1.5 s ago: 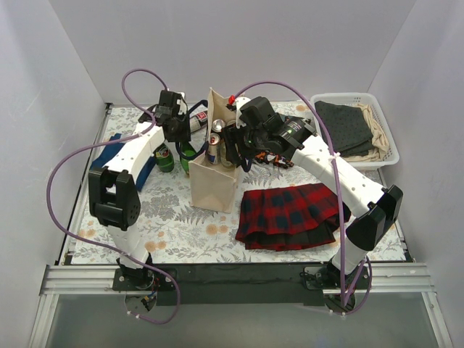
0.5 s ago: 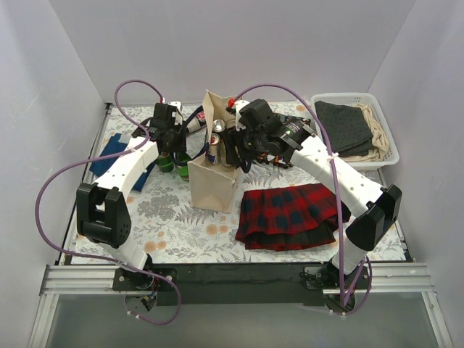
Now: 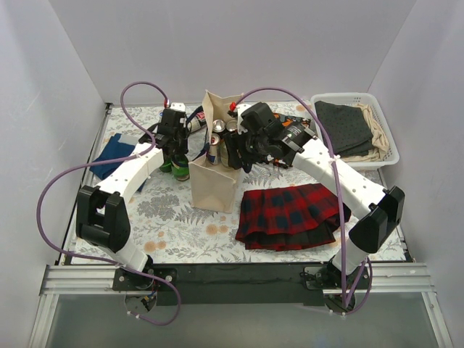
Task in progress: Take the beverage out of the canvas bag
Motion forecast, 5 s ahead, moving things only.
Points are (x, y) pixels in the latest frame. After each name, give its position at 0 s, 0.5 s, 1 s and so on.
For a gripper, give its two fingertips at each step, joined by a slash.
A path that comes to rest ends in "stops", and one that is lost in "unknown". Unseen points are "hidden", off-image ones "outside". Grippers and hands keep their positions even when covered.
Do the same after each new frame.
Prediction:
robot's left gripper: (177, 147)/(182, 147) (173, 146)/(179, 146) (170, 154)/(180, 153) (168, 154)/(180, 153) (167, 144)/(181, 143) (162, 120)/(179, 118) (162, 114)/(185, 110) (159, 98)/(184, 93) (179, 92)/(202, 90) (171, 110)/(193, 108) (165, 133)/(184, 128)
robot's right gripper: (229, 165)/(246, 157) (230, 164)/(246, 157) (230, 165)/(247, 157) (231, 165)/(248, 157) (231, 163)/(248, 155) (228, 156)/(245, 148) (231, 153)/(249, 144) (237, 147)/(256, 138) (240, 143)/(258, 135) (232, 143)/(249, 135) (232, 147)/(248, 140)

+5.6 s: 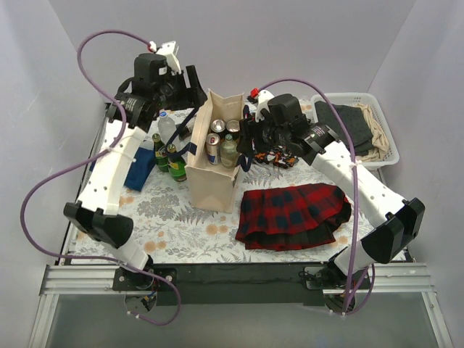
robot's left gripper: (189, 99)/(207, 97) (207, 116)/(222, 117) (229, 125)/(244, 128) (223, 135)/(239, 137) (223, 137)/(237, 139) (224, 138)/(236, 139) (229, 138)/(235, 139) (230, 138)/(235, 139) (228, 142)/(237, 144) (230, 143)/(235, 144) (226, 142)/(238, 145)

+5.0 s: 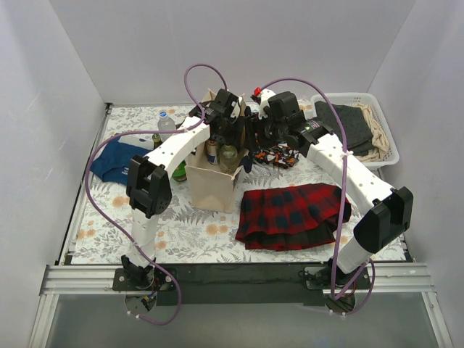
clear glass bottle: (228, 156) (228, 156) (228, 156) (228, 156) (228, 156) (228, 155) (229, 150) (229, 144) (230, 137) (226, 129) (216, 122)
robot's left gripper: (226, 142)/(238, 145) (225, 144)/(236, 147) (230, 144)/(235, 145) (226, 145)/(237, 148) (229, 145)/(234, 146) (229, 145)/(234, 146) (231, 132)/(237, 134) (229, 130)/(235, 132) (230, 122)/(235, 123) (224, 109)/(230, 110) (214, 102)/(221, 103)

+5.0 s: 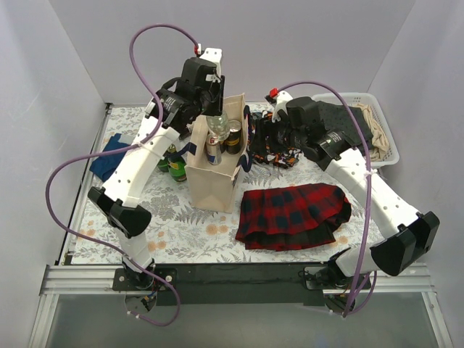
clear glass bottle: (217, 123) (205, 117) (191, 115) (172, 131) (164, 150) (159, 163) (156, 168) (157, 171) stops
robot's left gripper: (215, 103)/(221, 104) (202, 95)/(208, 95) (185, 87)/(192, 87) (160, 101)/(167, 100) (154, 127)/(161, 125) (147, 144)/(154, 143) (147, 151)/(153, 149) (147, 153)/(153, 151) (149, 157)/(154, 155) (148, 159)/(153, 157) (144, 159)/(155, 154)

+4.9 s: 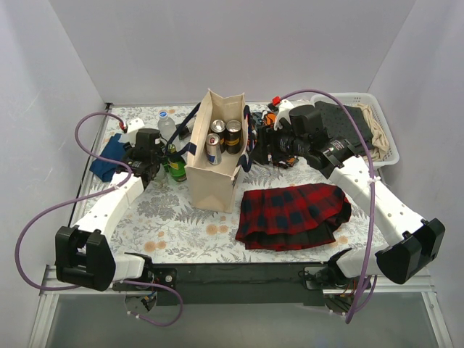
silver and blue can: (213, 149) (213, 149) (213, 149) (213, 149) (213, 149) (213, 149) (213, 149) (214, 149) (216, 145) (214, 138) (212, 131)
robot's left gripper: (144, 159)/(155, 154) (135, 131)/(150, 125) (182, 91)/(197, 90) (213, 115)/(227, 119) (216, 130)/(229, 133) (208, 132)/(223, 135) (207, 141)/(222, 144) (209, 142)/(221, 144) (211, 137)/(222, 140) (209, 129)/(221, 132) (206, 122)/(218, 124)
robot's right gripper: (250, 155)/(266, 150) (250, 155)/(266, 150) (244, 142)/(259, 136) (244, 140)/(260, 135) (245, 143)/(260, 138) (247, 143)/(262, 138) (249, 142)/(264, 137) (249, 142)/(264, 138) stops

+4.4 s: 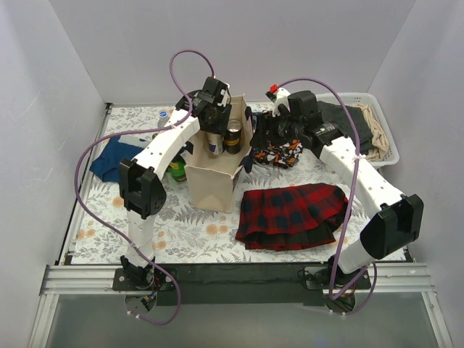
silver and blue can: (215, 139) (212, 132) (209, 125) (202, 116) (183, 123) (167, 135) (167, 156) (173, 171) (173, 175) (174, 180) (175, 182)
robot's left gripper: (209, 129)/(221, 132) (206, 122)/(218, 124) (200, 112)/(214, 114) (190, 106)/(205, 107) (166, 113)/(182, 113) (151, 126)/(167, 123) (151, 147)/(166, 145) (163, 163)/(177, 161) (165, 168)/(179, 166) (165, 173)/(179, 172) (169, 176)/(181, 175)
robot's right gripper: (251, 143)/(266, 138) (253, 144)/(268, 139) (255, 144)/(270, 139) (257, 145)/(272, 140) (256, 145)/(272, 141) (255, 147)/(269, 143) (252, 147)/(267, 144) (253, 147)/(267, 143) (255, 149)/(269, 145) stops

